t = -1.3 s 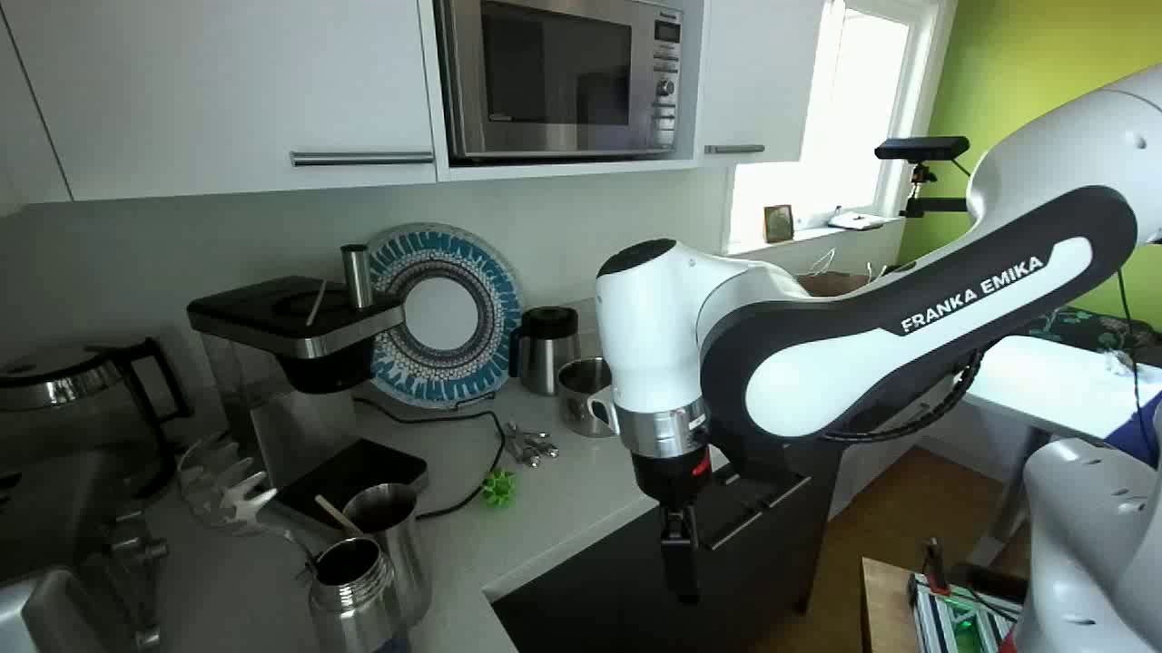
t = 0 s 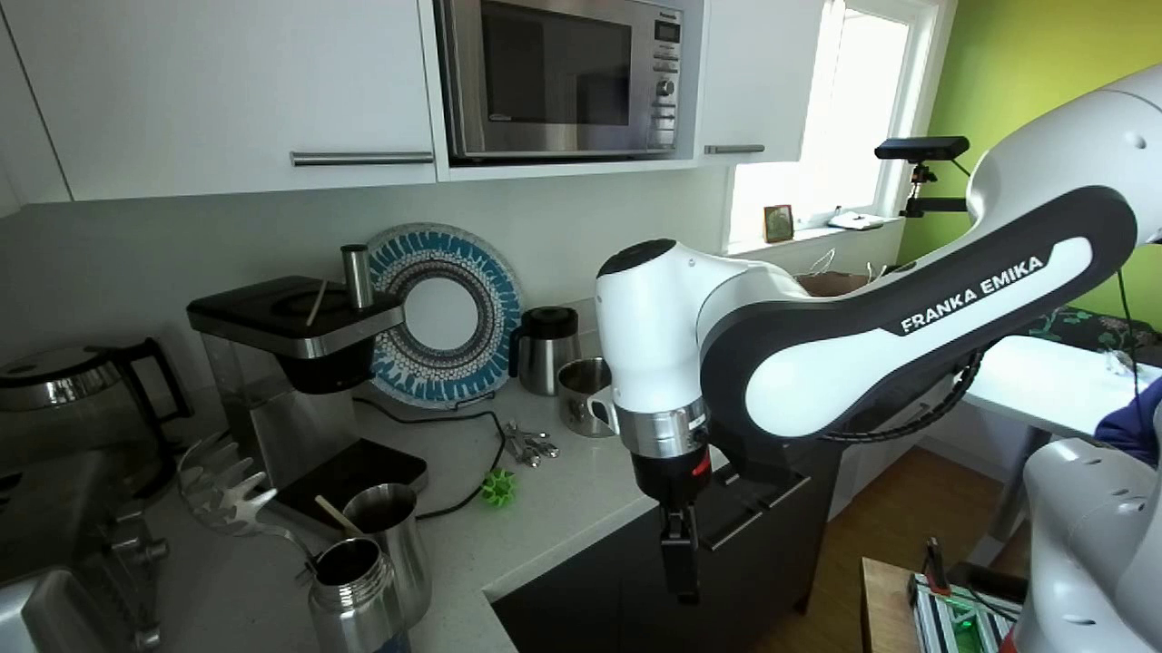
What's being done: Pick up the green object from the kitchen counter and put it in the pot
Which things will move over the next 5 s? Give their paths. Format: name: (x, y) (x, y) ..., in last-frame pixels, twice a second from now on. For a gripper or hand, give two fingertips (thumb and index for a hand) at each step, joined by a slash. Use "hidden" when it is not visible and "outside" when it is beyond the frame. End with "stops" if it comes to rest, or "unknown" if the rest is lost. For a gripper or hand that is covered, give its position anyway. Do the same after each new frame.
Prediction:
gripper: (688, 529)/(690, 594) (688, 529)/(690, 594) (688, 529)/(690, 594) (668, 499)/(661, 561) (616, 424)/(600, 464) (607, 417)/(594, 450) (601, 429)/(604, 461) (587, 429)/(595, 462) (576, 432)/(589, 465) (546, 431)/(562, 464) (508, 454)/(524, 489)

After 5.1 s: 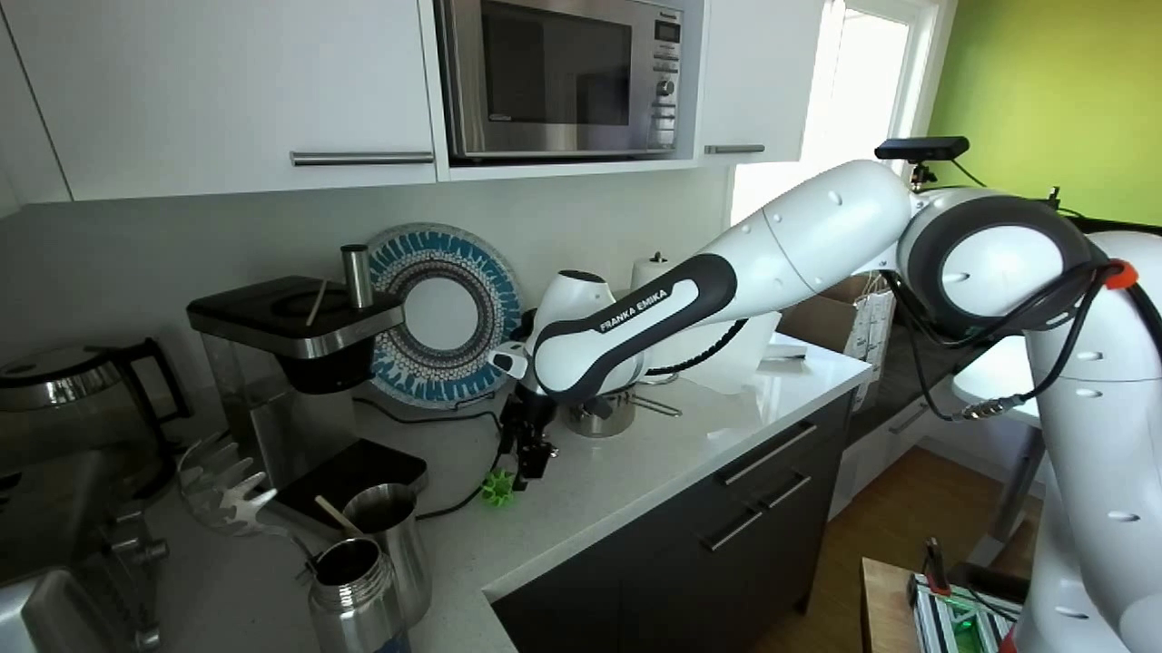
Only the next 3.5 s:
green spiky toy: (497, 488) (494, 488) (490, 488) (541, 414) (592, 341) (598, 346) (604, 351) (610, 355)
human hand: outside outside outside outside (1057, 408)/(1017, 397) (1049, 432)/(1011, 422) (1042, 456)/(1006, 447) (1035, 479)/(1000, 470)
gripper: (504, 454)/(519, 488) (500, 466)/(508, 483) (494, 470)/(497, 479) (501, 407)/(503, 416) (601, 327)/(600, 335) (650, 333)/(648, 340) (642, 349)/(639, 356) (620, 348)/(616, 355)

